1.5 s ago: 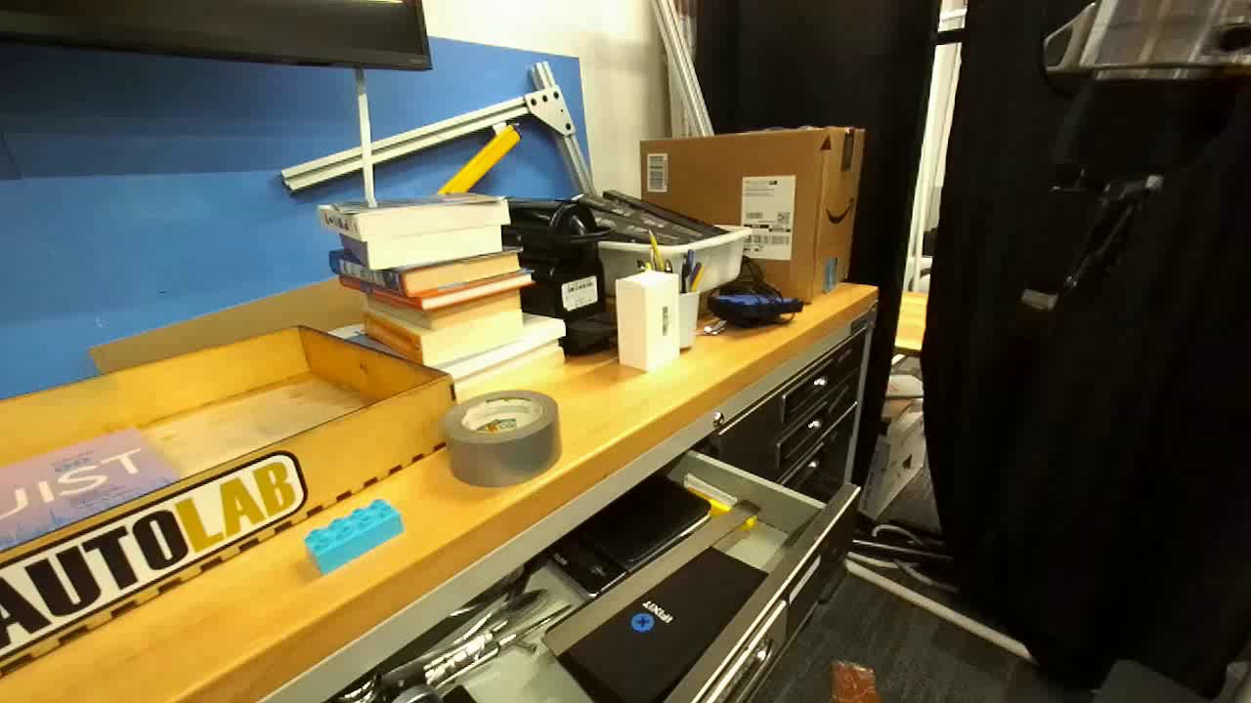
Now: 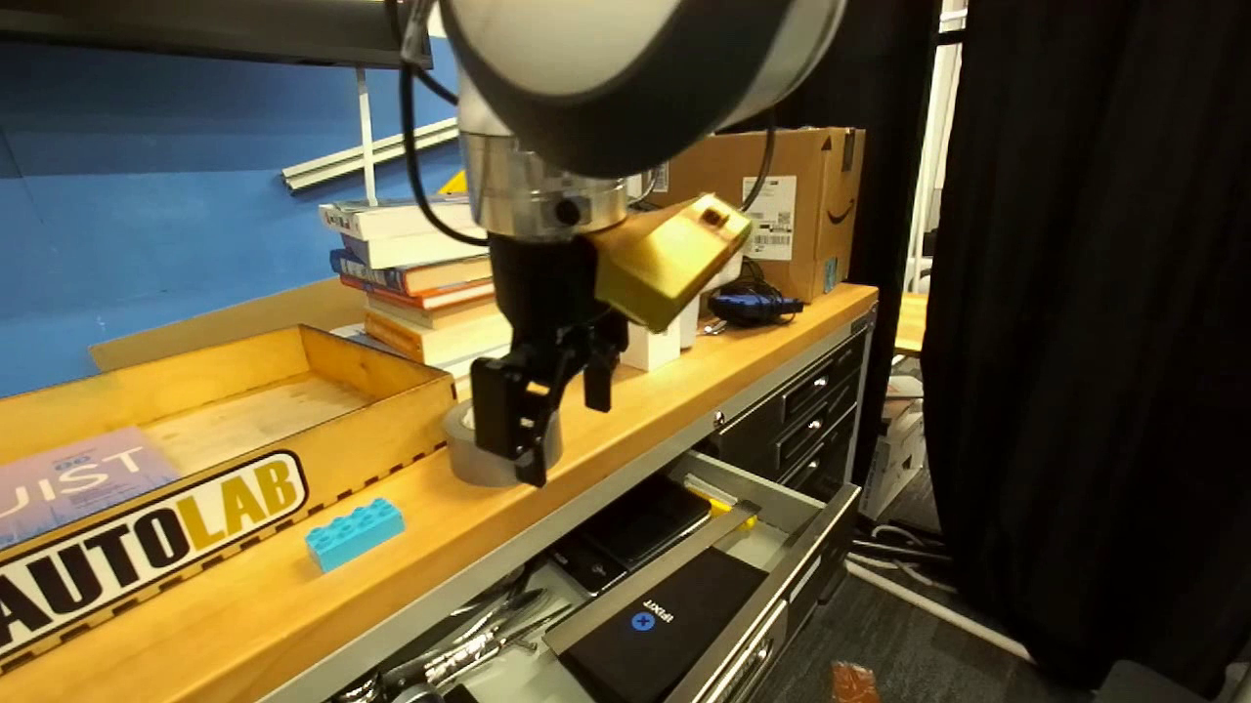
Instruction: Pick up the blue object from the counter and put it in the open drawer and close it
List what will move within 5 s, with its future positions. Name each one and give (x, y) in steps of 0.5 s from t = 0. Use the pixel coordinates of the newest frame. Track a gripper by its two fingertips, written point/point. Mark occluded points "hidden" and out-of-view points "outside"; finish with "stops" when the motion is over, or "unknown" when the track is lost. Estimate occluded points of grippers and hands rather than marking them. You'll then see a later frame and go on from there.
blue toy brick: (354, 533) (354, 533) (353, 532) (348, 529) (355, 523) (420, 519) (584, 535) (667, 570) (694, 582) (687, 578) (663, 563)
grey metal tool drawer: (649, 598) (649, 598) (649, 598) (649, 598) (649, 598) (649, 598) (649, 598) (649, 598) (649, 598) (641, 595) (618, 591)
gripper: (596, 409)/(537, 477) (475, 484)/(385, 545) (406, 521)/(300, 586) (404, 507)/(305, 568) (407, 503)/(318, 558) (422, 506)/(354, 551) (608, 520)/(555, 572) (721, 491)/(658, 542) (865, 532)/(817, 585) (896, 600)/(856, 666) (820, 596)/(768, 655)

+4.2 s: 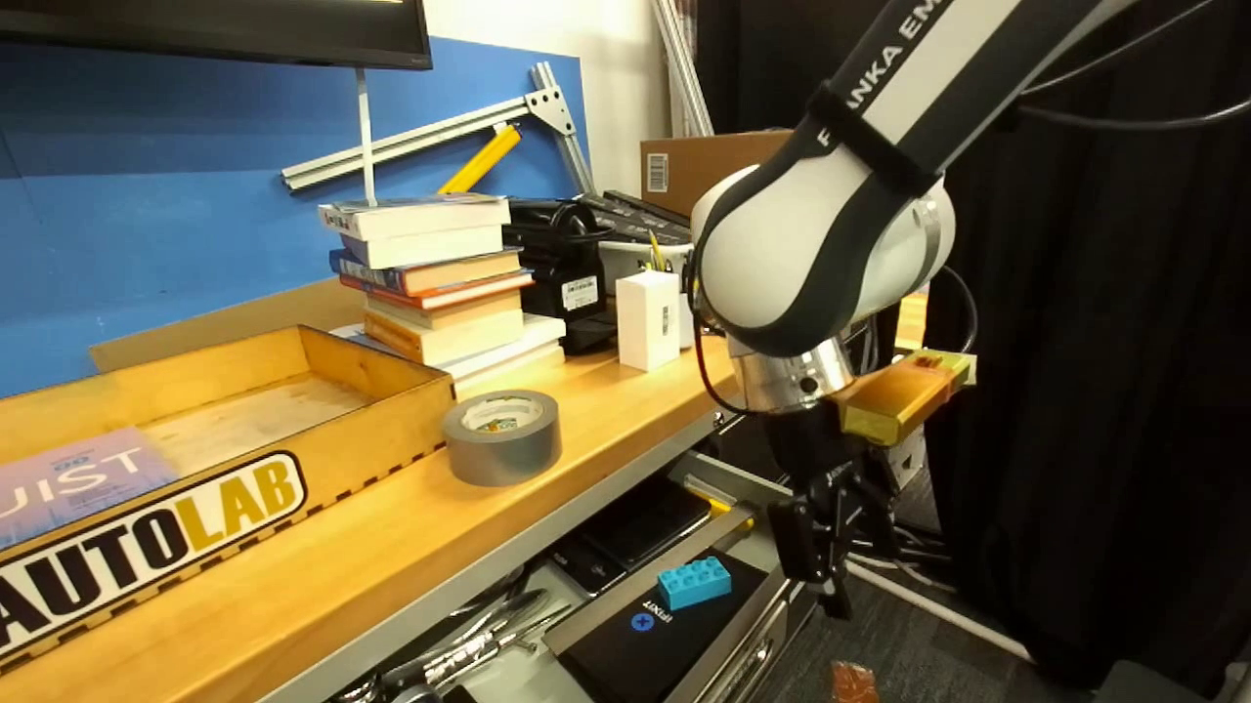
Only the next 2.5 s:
blue toy brick: (694, 582) (682, 575) (640, 548) hidden hidden hidden
grey metal tool drawer: (649, 598) (636, 593) (598, 591) (551, 590) (529, 589) (526, 588)
gripper: (888, 555)/(845, 613) (873, 612)/(829, 677) (782, 578)/(726, 635) (711, 520)/(653, 573) (685, 501)/(623, 545) (718, 527)/(652, 572)

